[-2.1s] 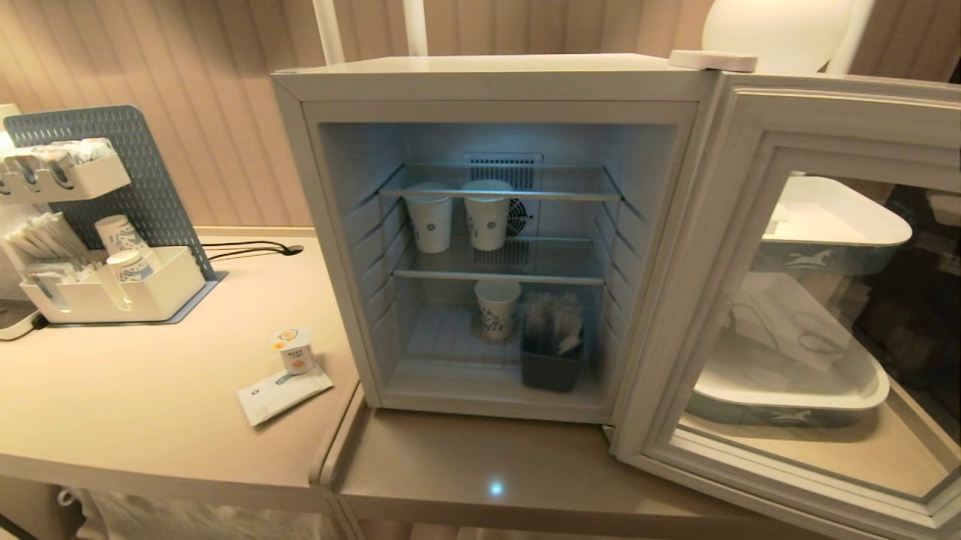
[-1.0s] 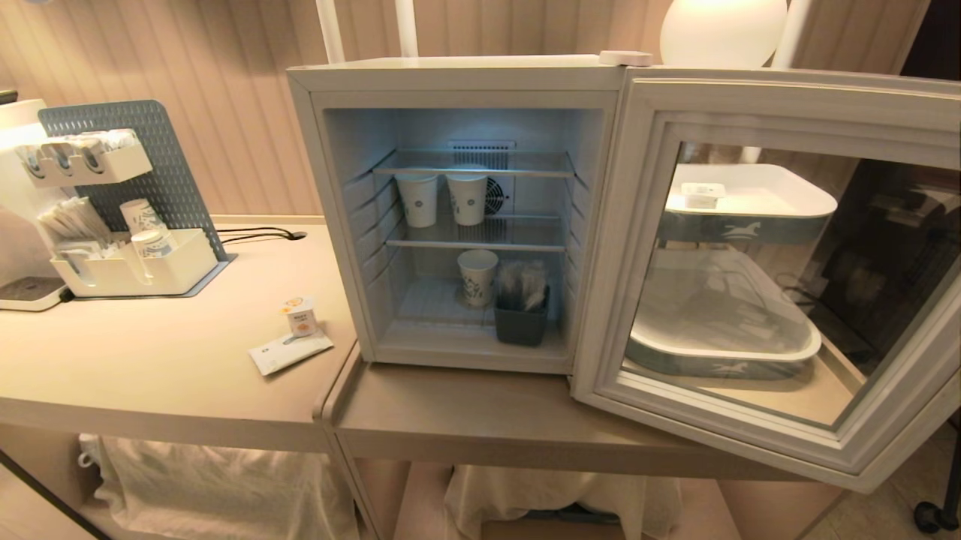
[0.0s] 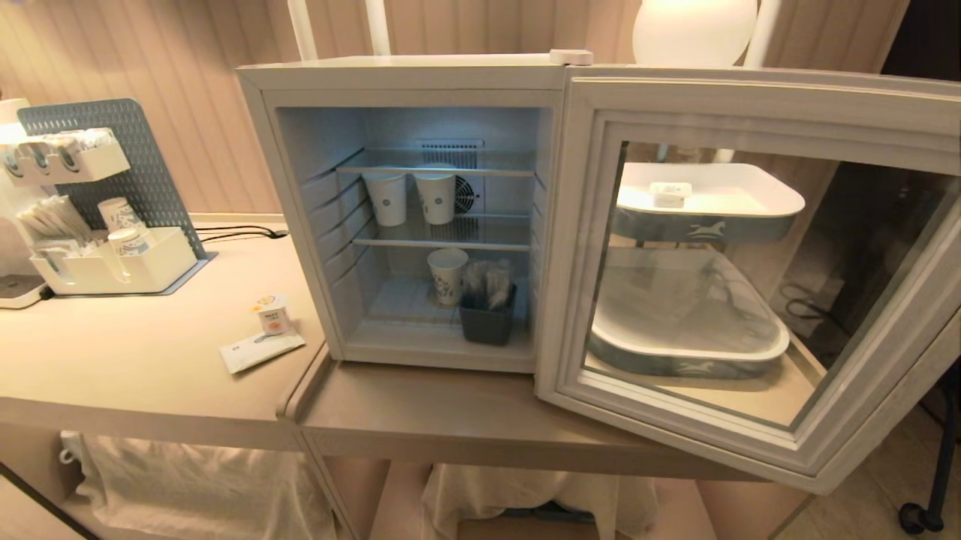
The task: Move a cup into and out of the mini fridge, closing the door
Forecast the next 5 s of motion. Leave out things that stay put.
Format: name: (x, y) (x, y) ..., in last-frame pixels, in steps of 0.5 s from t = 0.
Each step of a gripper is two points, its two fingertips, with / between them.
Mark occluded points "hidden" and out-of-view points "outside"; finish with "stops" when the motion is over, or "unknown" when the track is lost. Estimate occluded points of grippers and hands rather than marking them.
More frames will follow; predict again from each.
mini fridge glass door: (730, 266) (729, 253) (728, 243) (726, 241) (725, 239) (724, 239) (725, 239) (724, 250) (726, 272) (727, 306) (711, 337)
robot's right gripper: outside outside outside (938, 257)/(939, 258) (908, 261)/(909, 262) (845, 266)/(845, 267) (794, 282)/(794, 284) (815, 281)/(815, 282) (865, 281)/(866, 282) (917, 305)/(917, 306) outside

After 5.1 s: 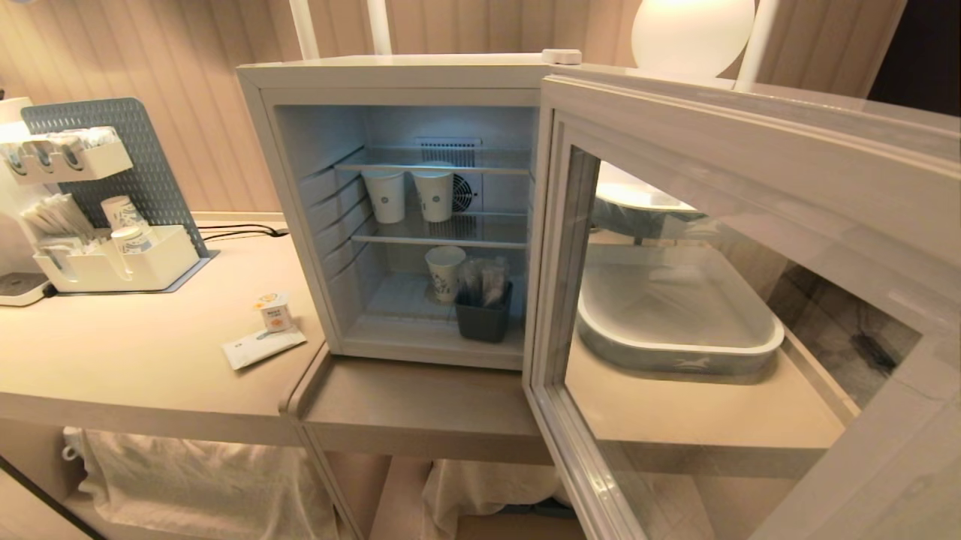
mini fridge glass door: (706, 345) (697, 348) (620, 347) (509, 342) (398, 338) (365, 274) (405, 233) stops
robot's right gripper: outside/(959, 368) (792, 297)/(792, 299) (629, 293)/(630, 294) (619, 300)/(621, 301) (571, 237)/(573, 237) (498, 247)/(500, 248) (479, 271)/(481, 272) (520, 278)/(522, 278) (889, 185)/(893, 186) outside outside

